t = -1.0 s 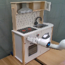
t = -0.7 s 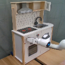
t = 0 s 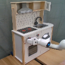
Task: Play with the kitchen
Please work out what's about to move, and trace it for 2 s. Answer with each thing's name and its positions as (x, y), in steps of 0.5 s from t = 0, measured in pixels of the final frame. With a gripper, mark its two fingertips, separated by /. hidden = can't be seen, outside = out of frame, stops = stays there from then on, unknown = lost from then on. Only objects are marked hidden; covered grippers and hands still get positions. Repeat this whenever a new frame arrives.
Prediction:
gripper: (28, 39)/(28, 39) (28, 39)/(28, 39) (28, 39)/(29, 38) (27, 39)/(30, 37) (28, 40)/(31, 38)

